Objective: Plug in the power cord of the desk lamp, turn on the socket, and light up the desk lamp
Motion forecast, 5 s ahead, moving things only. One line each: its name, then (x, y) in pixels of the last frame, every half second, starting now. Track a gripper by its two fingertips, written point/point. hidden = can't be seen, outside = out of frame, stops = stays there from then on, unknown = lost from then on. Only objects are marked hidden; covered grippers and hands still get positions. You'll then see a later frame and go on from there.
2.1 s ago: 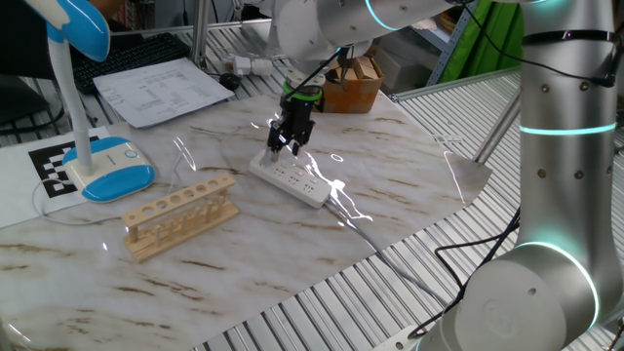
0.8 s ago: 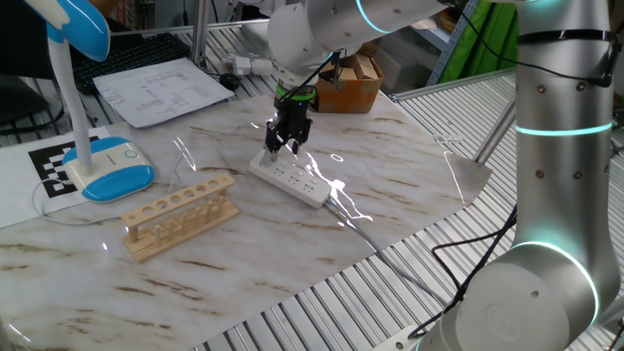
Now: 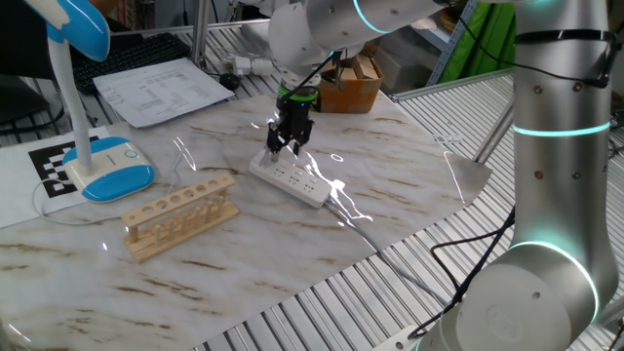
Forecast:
gripper: (276, 159)/(295, 153) (276, 157)/(295, 151) (277, 156)/(296, 150) (274, 156)/(292, 150) (273, 159)/(291, 152) (273, 156)/(298, 149) (276, 152)/(302, 144) (276, 152)/(304, 146) (279, 159)/(299, 156) (265, 162)/(277, 162) (265, 162)/(265, 162)

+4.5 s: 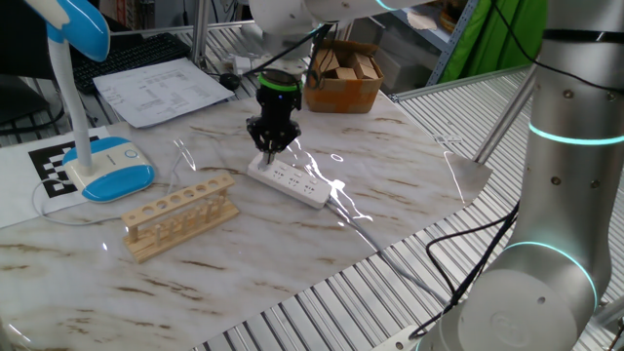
gripper: (267, 162)/(270, 162) (264, 162)/(264, 162) (265, 162)/(265, 162) (261, 163)/(261, 163) (228, 170)/(228, 170) (216, 167)/(216, 167) (216, 167)/(216, 167) (215, 168)/(215, 168) (214, 168)/(214, 168) (206, 169)/(206, 169) (178, 165)/(178, 165)

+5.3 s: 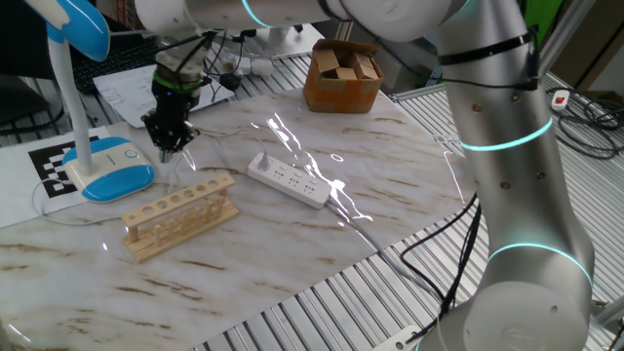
gripper: (167, 161)/(167, 161) (154, 159)/(154, 159) (148, 158)/(148, 158) (145, 159)/(145, 159) (143, 159)/(143, 159) (143, 155)/(143, 155) (144, 156)/(144, 156) (139, 157)/(139, 157) stops

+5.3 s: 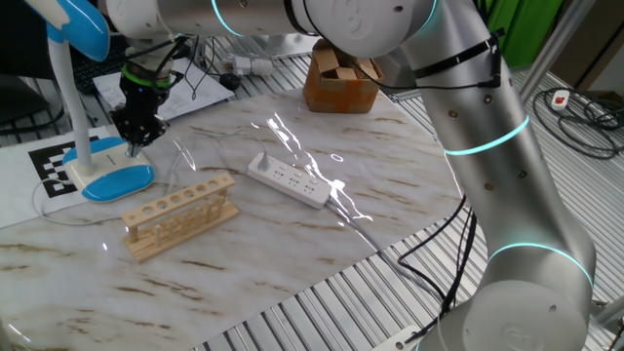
gripper: (135, 154)/(135, 154) (134, 151)/(134, 151) (129, 155)/(129, 155) (132, 152)/(132, 152) (134, 151)/(134, 151) (132, 152)/(132, 152) (131, 152)/(131, 152) (137, 147)/(137, 147) (147, 145)/(147, 145) (153, 142)/(153, 142) (168, 146)/(168, 146)

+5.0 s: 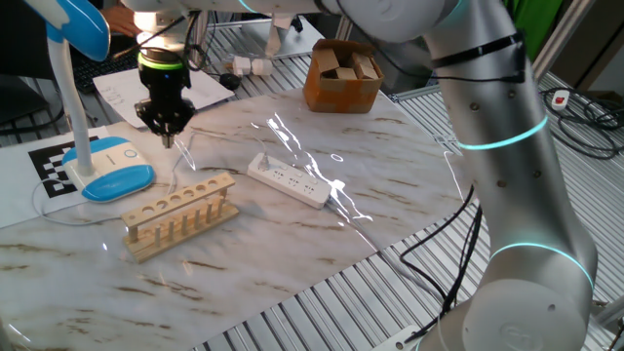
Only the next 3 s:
gripper: (168, 146)/(168, 146) (188, 153)/(188, 153) (188, 152)/(188, 152) (188, 152)/(188, 152) (188, 152)/(188, 152) (197, 147)/(197, 147) (204, 124)/(204, 124)

